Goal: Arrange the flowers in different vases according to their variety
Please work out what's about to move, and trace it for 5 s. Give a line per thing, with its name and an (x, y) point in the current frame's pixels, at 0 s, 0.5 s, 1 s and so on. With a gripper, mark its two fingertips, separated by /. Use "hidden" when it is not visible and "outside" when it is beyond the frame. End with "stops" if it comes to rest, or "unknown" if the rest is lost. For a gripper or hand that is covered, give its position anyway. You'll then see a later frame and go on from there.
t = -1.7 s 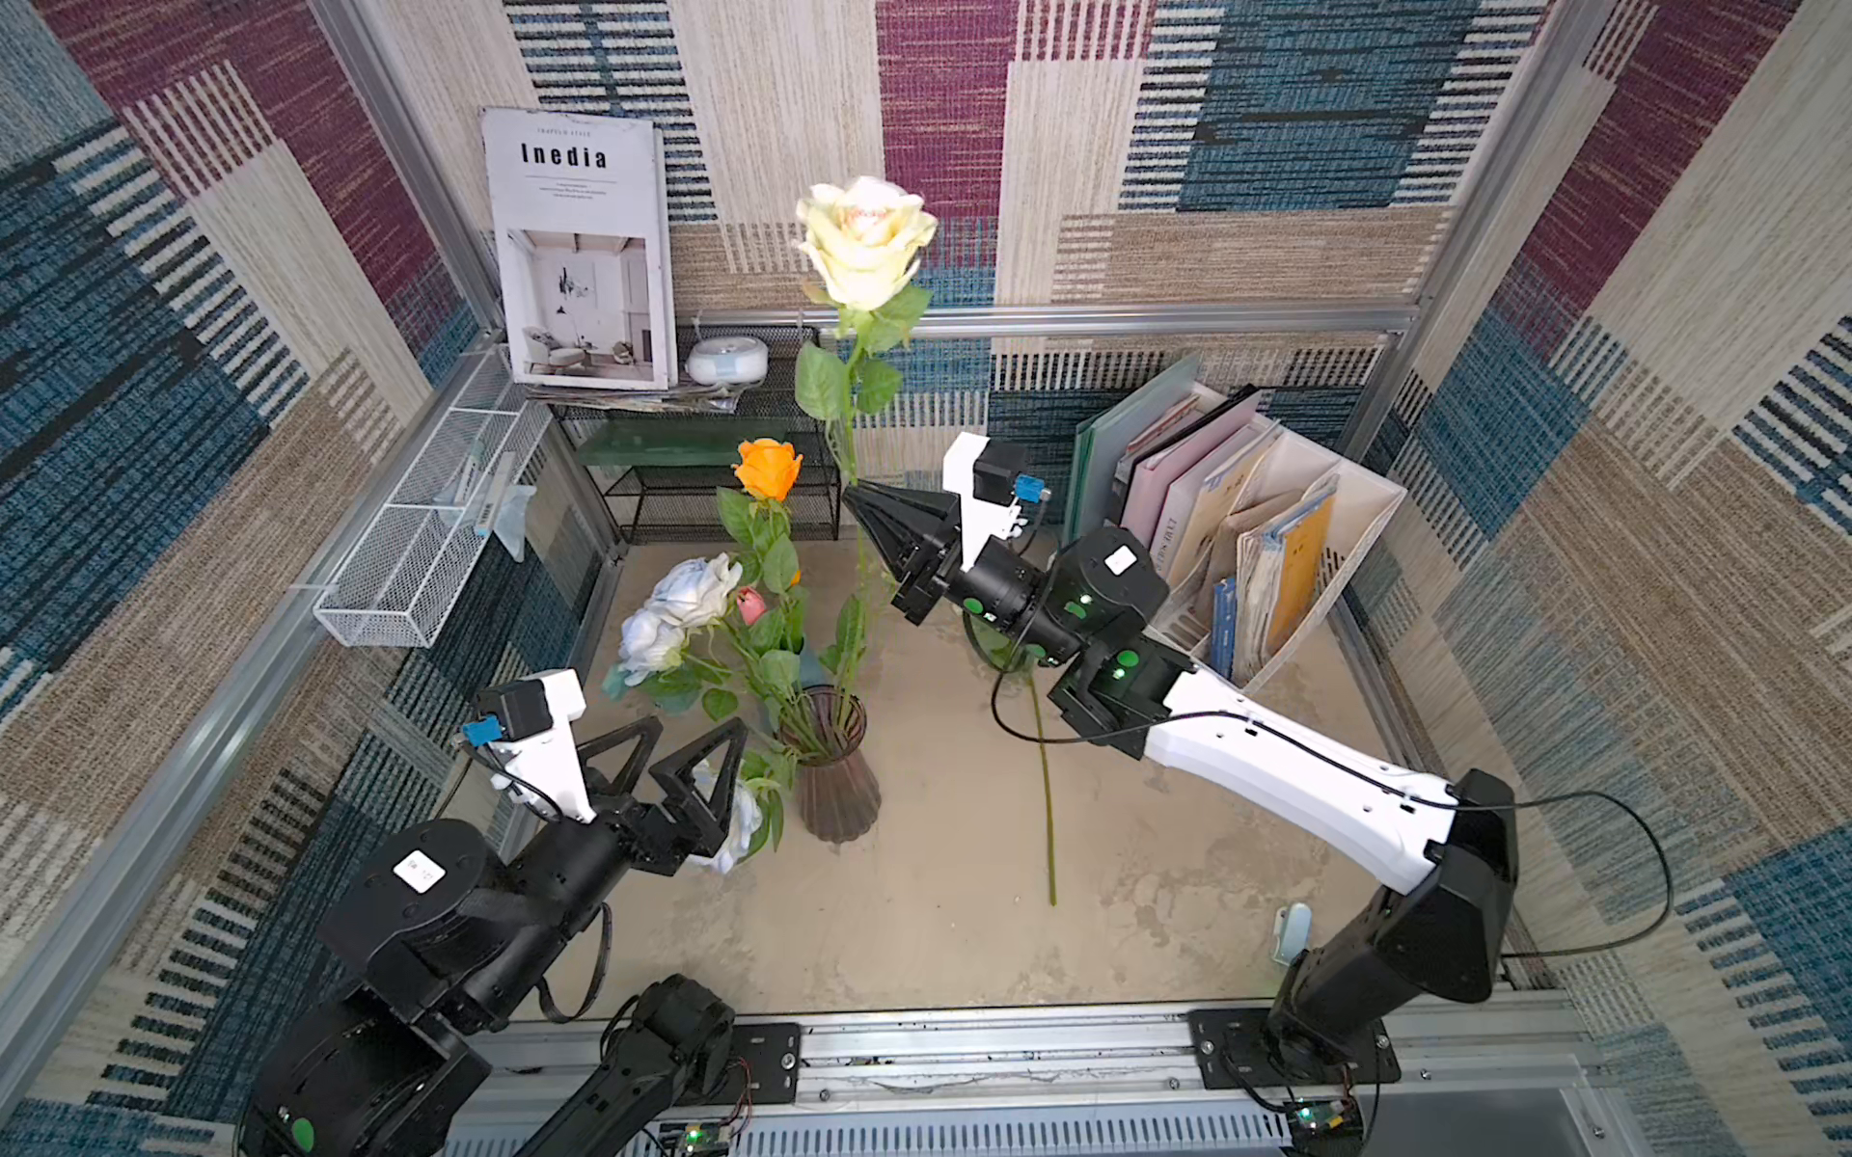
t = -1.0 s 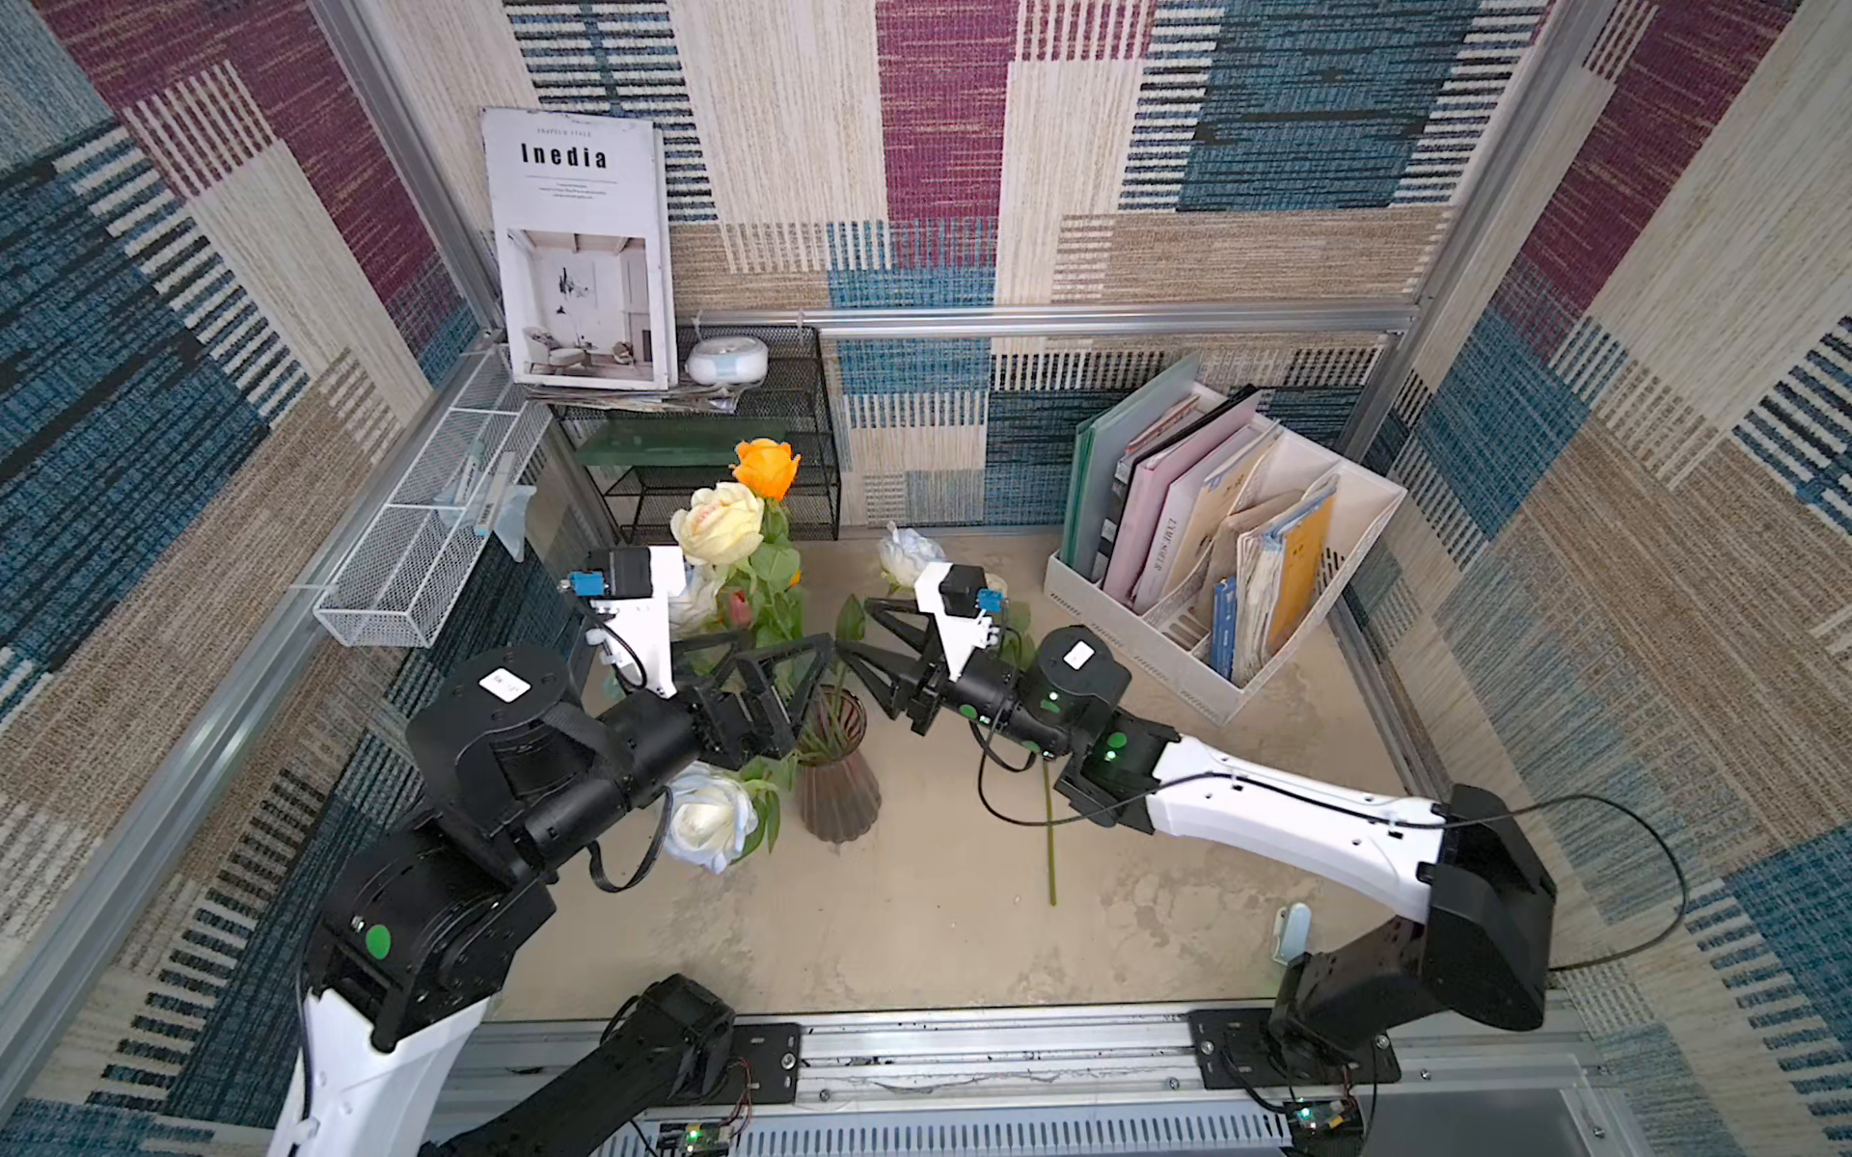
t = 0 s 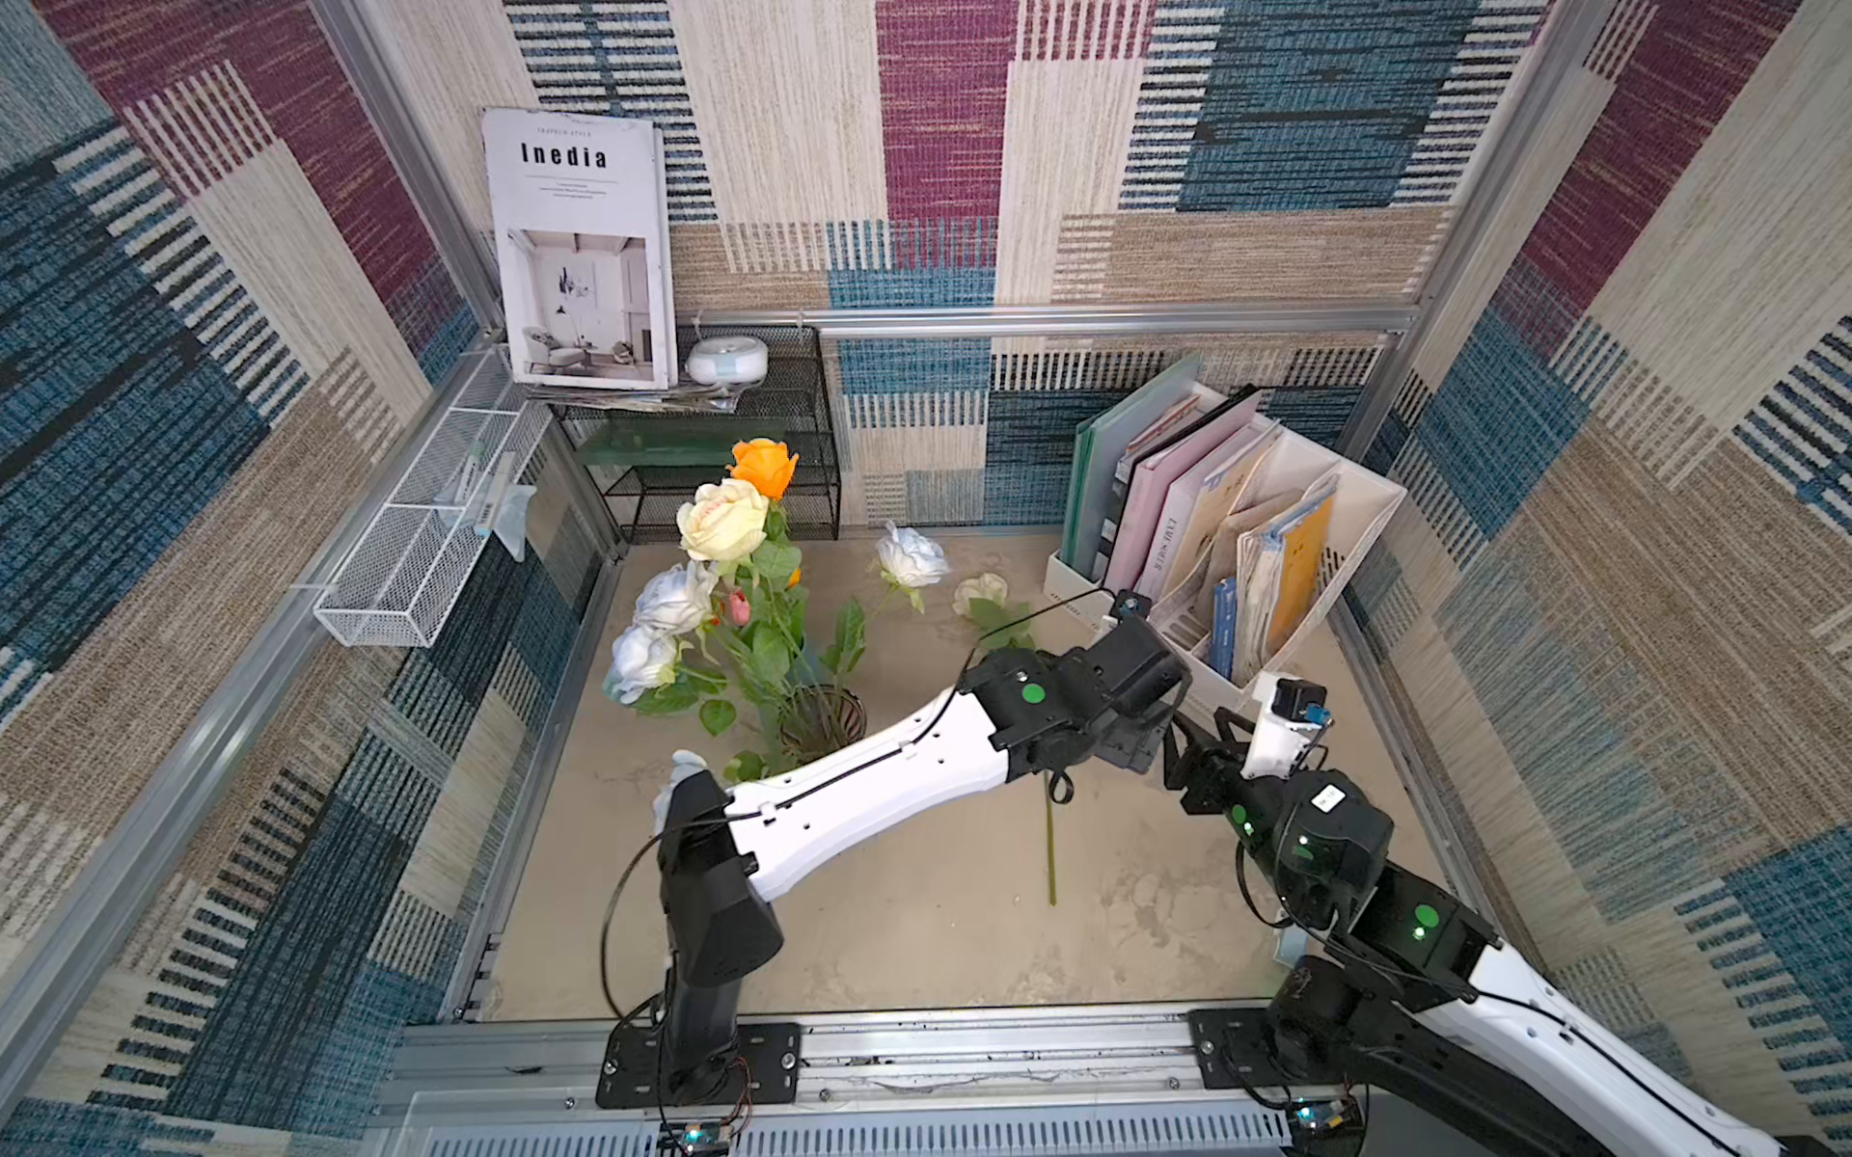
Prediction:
cream rose: (1027, 717) (1027, 717) (1027, 717) (1052, 702) (1033, 585) (944, 475) (846, 481) (796, 566) (752, 618) (718, 667) (697, 703)
robot's left gripper: (1063, 683)/(1143, 719) (1030, 706)/(1077, 717) (1025, 707)/(1055, 709) (1050, 701)/(1055, 701) (1073, 601)/(1080, 602) (971, 509)/(979, 512) (851, 514)/(860, 516) (819, 589)/(829, 591) (755, 609)/(825, 621) (605, 663)/(710, 662) (683, 593)/(787, 630)
robot's right gripper: (1162, 711)/(1215, 713) (1180, 724)/(1229, 726) (1177, 727)/(1226, 729) (1167, 733)/(1216, 733) (1162, 738)/(1207, 738) (1152, 739)/(1192, 738) (1142, 737)/(1180, 737) (1132, 738)/(1168, 738) (1114, 737)/(1149, 736) (1108, 727)/(1147, 724) (1093, 733)/(1135, 727)

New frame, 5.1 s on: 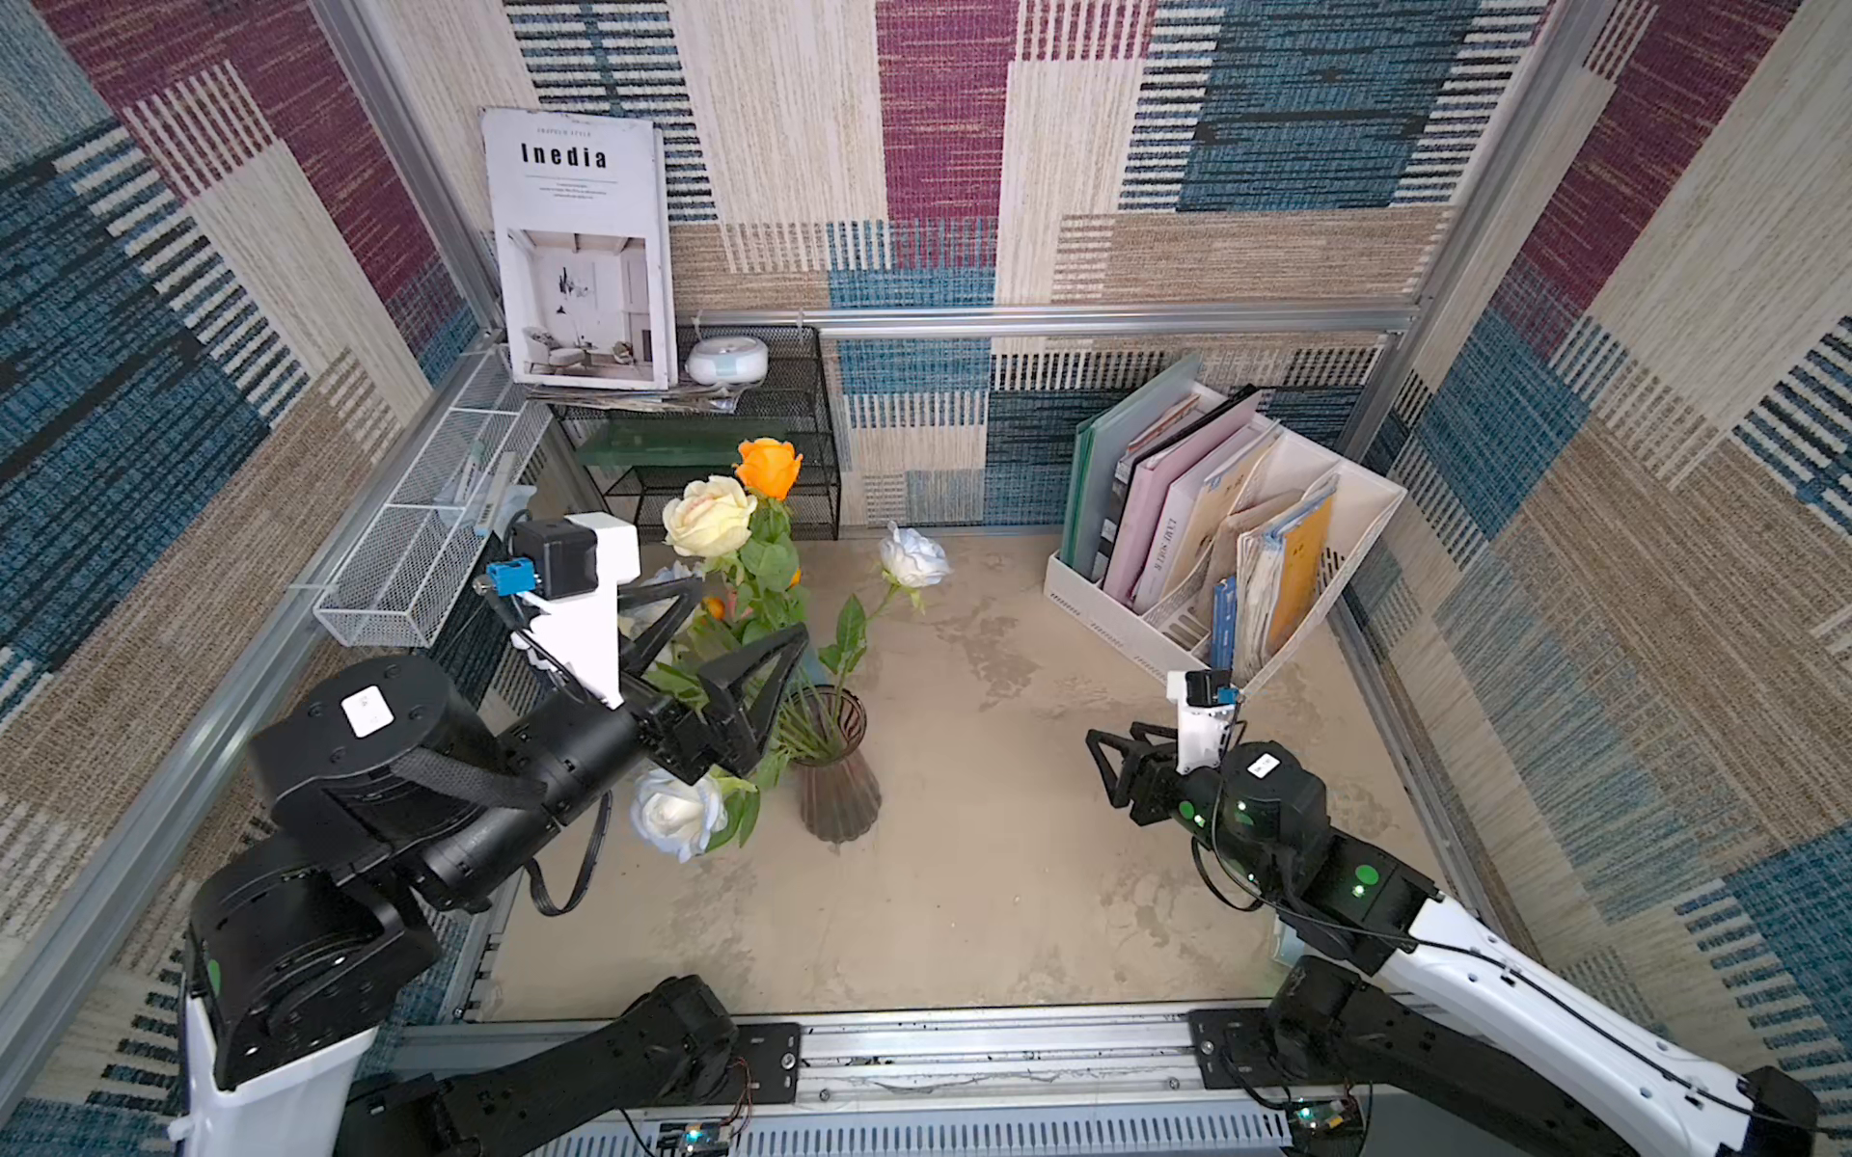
robot's left gripper: (699, 584)/(801, 630) (526, 536)/(673, 535) (510, 477)/(631, 447) (505, 652)/(594, 591) (428, 620)/(515, 543) (356, 766)/(442, 667) (460, 903)/(524, 801) (600, 838)/(670, 780) (647, 784)/(721, 761) (686, 706)/(756, 704) (745, 695)/(810, 708)
robot's right gripper: (1090, 735)/(1132, 728) (1079, 738)/(1141, 721) (1081, 725)/(1152, 705) (1137, 672)/(1214, 666) (1143, 671)/(1215, 669) (1135, 668)/(1204, 664) (1133, 676)/(1201, 671) (1182, 680)/(1256, 684) (1210, 682)/(1287, 691) (1203, 686)/(1280, 690) (1204, 671)/(1280, 673)

